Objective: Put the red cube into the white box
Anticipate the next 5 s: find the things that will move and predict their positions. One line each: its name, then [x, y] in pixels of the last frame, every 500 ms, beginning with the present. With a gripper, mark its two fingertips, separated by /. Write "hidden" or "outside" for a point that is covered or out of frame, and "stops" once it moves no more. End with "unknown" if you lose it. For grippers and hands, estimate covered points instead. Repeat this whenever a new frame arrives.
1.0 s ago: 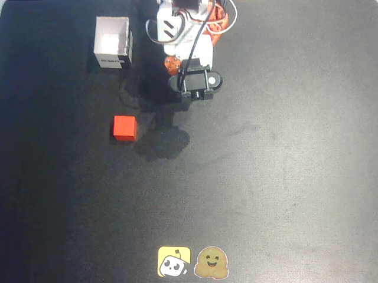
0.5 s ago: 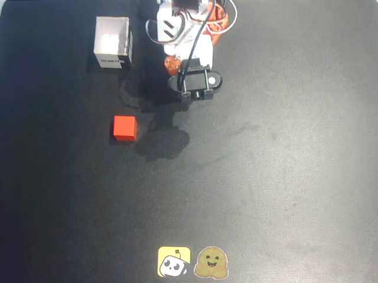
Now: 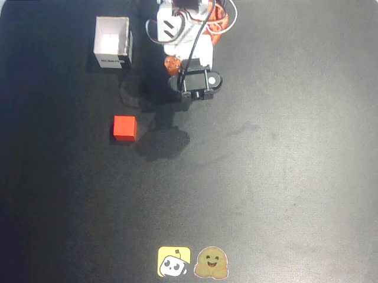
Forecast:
red cube: [125, 128] [125, 128] [125, 128] [125, 128] [125, 128] [125, 128] [125, 128] [125, 128] [125, 128] [125, 128] [117, 110]
gripper: [186, 104]/[186, 104] [186, 104]/[186, 104] [184, 104]/[184, 104] [165, 103]/[165, 103] [121, 110]/[121, 110] [112, 111]/[112, 111] [114, 120]/[114, 120] [120, 139]/[127, 124] [126, 150]/[134, 132] [133, 145]/[141, 128] [120, 137]/[126, 128]

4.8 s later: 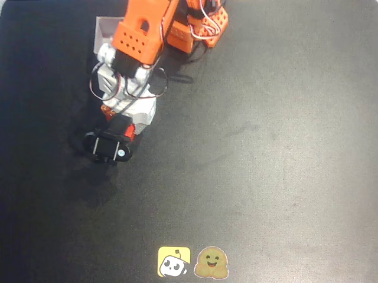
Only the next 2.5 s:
red cube: [124, 128] [107, 84] [109, 46] [112, 33] [113, 44] [113, 44]
gripper: [126, 142]/[131, 133] [103, 97]/[114, 90] [95, 31]/[107, 28] [99, 31]/[124, 24] [79, 77]/[79, 76] [177, 114]/[177, 114]

